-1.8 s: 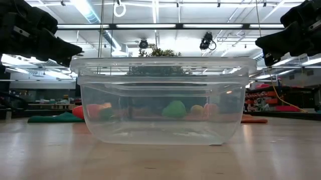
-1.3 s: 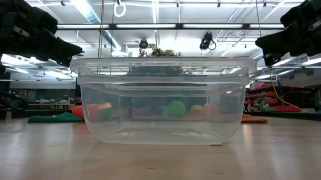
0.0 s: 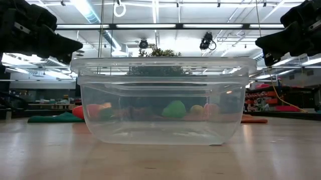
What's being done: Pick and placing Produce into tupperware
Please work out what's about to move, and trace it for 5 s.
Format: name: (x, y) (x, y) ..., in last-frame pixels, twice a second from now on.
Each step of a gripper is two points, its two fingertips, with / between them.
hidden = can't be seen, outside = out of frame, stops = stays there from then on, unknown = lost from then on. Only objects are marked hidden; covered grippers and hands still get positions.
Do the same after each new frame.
robot's left gripper: (82, 47)/(81, 46) (83, 10)/(83, 9) (82, 11)/(81, 10) outside (95, 4)/outside (93, 17)/(96, 14) (106, 52)/(110, 50) (110, 68)/(113, 67) (106, 61)/(111, 58) (113, 54)/(122, 47) (104, 58)/(114, 53)
robot's right gripper: (257, 43)/(257, 43) outside outside outside outside (217, 15)/(217, 15) (209, 20)/(209, 20) (211, 21)/(211, 21) (207, 25)/(208, 27) (204, 23)/(207, 30) (209, 42)/(211, 49)

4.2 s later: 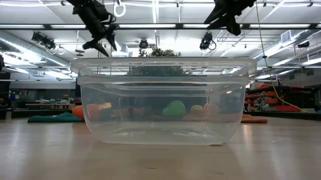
peach: (211, 111) (211, 111) (211, 111) (211, 111) (211, 111) (211, 111) (211, 111) (211, 111) (212, 109) (225, 89) (255, 66)
robot's left gripper: (109, 57)/(117, 51) (109, 56)/(119, 50) (104, 58)/(114, 53) (103, 58)/(113, 54) stops
robot's right gripper: (205, 25)/(206, 28) (204, 22)/(207, 32) (215, 64)/(215, 68) (216, 83)/(213, 84) (214, 102)/(210, 100) (213, 104)/(211, 102) (212, 109)/(210, 109) (211, 114)/(209, 113) (212, 113)/(211, 112) (220, 93)/(218, 93) (247, 68)/(244, 71)

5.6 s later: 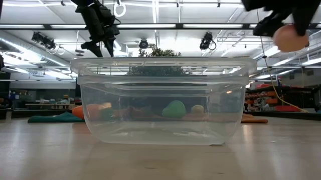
peach: (290, 39) (304, 32) (252, 27) (216, 34) (197, 49) (179, 63) (183, 87) (185, 102) (185, 103) (187, 108) (189, 111)
robot's left gripper: (103, 61)/(112, 57) (108, 60)/(117, 55) (110, 59)/(119, 54) (101, 60)/(108, 58) (97, 61)/(104, 59) stops
robot's right gripper: (300, 38)/(285, 49) outside/(300, 44) (277, 24)/(255, 37) (195, 27)/(186, 38) (184, 51)/(175, 61) (183, 68)/(173, 77) (184, 94)/(174, 99) (190, 108)/(178, 112) (188, 108)/(176, 112) (190, 107)/(176, 112) (181, 71)/(171, 80)

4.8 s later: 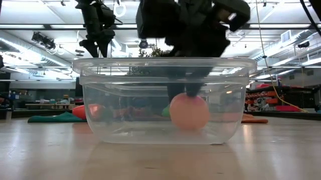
robot's left gripper: (97, 61)/(105, 59) (98, 61)/(105, 59) (102, 60)/(111, 58) (104, 79)/(116, 79) (98, 89)/(112, 91) (99, 89)/(108, 92) (96, 101)/(100, 103) (101, 103)/(104, 105) (103, 104)/(106, 104) (99, 109)/(103, 109) (100, 111)/(102, 111)
robot's right gripper: (187, 95)/(174, 102) (182, 35)/(179, 45) (233, 32)/(233, 32) (249, 39)/(248, 40) (239, 41)/(239, 44) (222, 34)/(225, 40) (215, 32)/(219, 38) stops

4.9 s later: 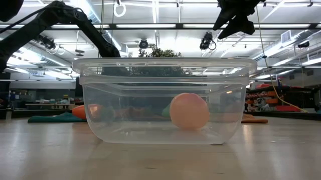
robot's left gripper: (100, 111)/(102, 111) (100, 111)/(101, 111) (96, 111)/(98, 111) (95, 110)/(96, 110) (89, 108)/(92, 107) (99, 96)/(107, 94) (97, 84)/(107, 81) (83, 94)/(94, 93) (79, 100)/(87, 98) (75, 100)/(84, 99) (72, 100)/(82, 100)

